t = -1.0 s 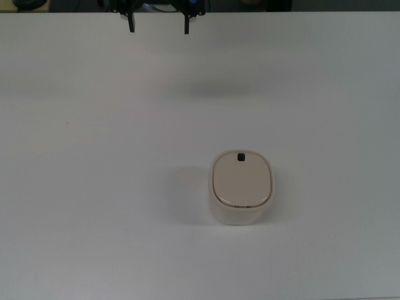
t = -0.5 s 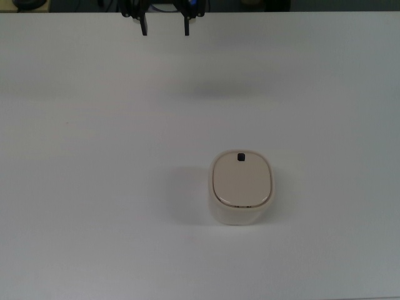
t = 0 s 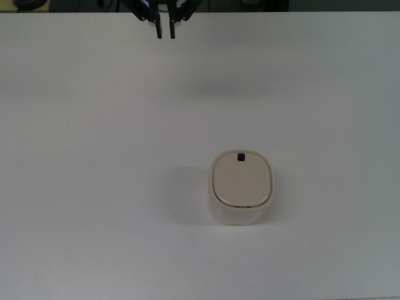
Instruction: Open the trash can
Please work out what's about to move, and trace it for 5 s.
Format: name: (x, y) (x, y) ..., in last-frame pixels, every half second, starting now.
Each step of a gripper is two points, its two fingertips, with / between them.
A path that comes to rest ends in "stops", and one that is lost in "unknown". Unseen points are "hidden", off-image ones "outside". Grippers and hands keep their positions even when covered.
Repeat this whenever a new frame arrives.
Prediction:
beige trash can lid: (242, 179) (242, 179) (242, 179) (242, 179) (242, 179) (242, 179) (242, 179) (243, 179) (244, 182) (247, 190) (247, 190)
gripper: (159, 35)/(171, 35) (166, 36)/(166, 36) (175, 70)/(176, 70) (209, 116)/(210, 116) (224, 137)/(224, 137) (235, 161)/(235, 161) (242, 163)/(242, 163) (241, 164)/(242, 164) (244, 156)/(244, 156) (241, 103)/(242, 103) (199, 52)/(199, 52)

